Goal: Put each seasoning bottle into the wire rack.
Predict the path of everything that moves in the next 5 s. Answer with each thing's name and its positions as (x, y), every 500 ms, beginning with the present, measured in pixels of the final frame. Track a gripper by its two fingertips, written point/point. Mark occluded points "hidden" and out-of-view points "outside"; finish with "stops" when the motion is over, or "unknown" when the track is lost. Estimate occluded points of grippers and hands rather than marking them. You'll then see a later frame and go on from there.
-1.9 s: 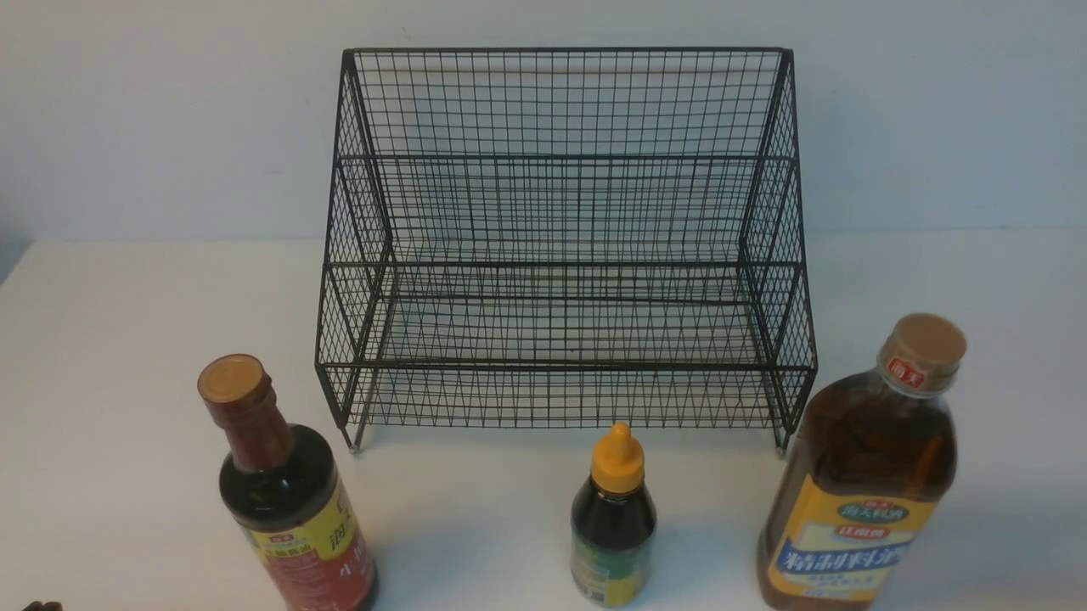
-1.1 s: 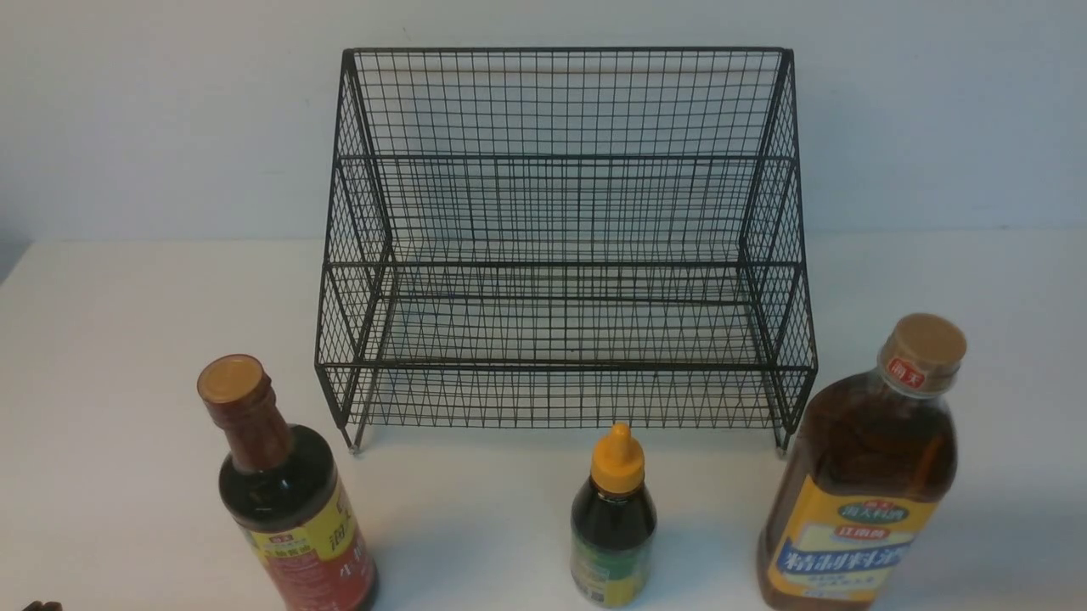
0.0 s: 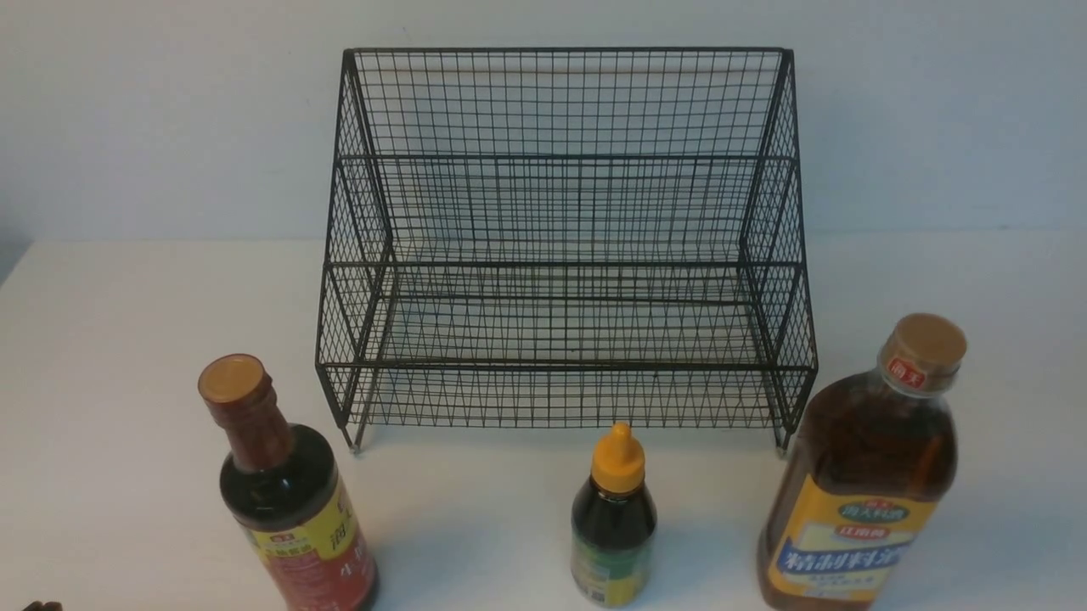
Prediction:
large amber cooking wine bottle with yellow label: (863, 477) (863, 477) (863, 477) (884, 469) (926, 390) (870, 135) (764, 97) (750, 146) (758, 165) (747, 203) (732, 211)
robot's right gripper: outside (922, 398)/(996, 333) (869, 370)/(961, 343) (883, 362)/(927, 345) (944, 225)/(987, 196) outside outside outside (764, 7)/(806, 1) (752, 75)/(792, 71) (716, 85)/(752, 74)

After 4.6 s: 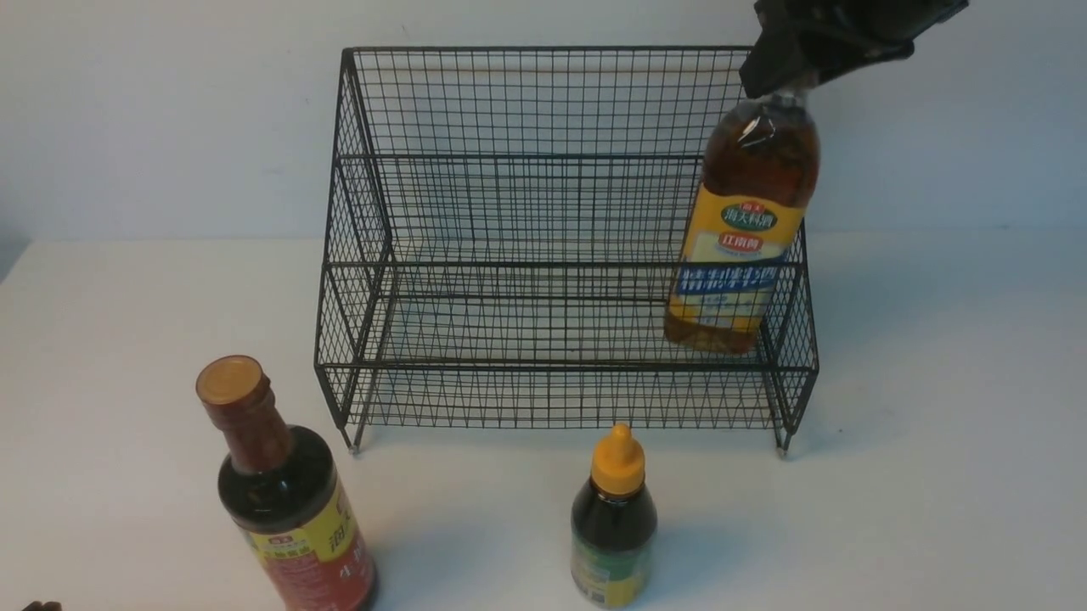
large amber cooking wine bottle with yellow label: (744, 212) (729, 210) (713, 209) (698, 207) stops
robot's right gripper: (750, 76)/(790, 72) (712, 86)/(747, 74) (712, 87)/(749, 75) (700, 14)/(766, 4) outside outside outside outside outside outside outside

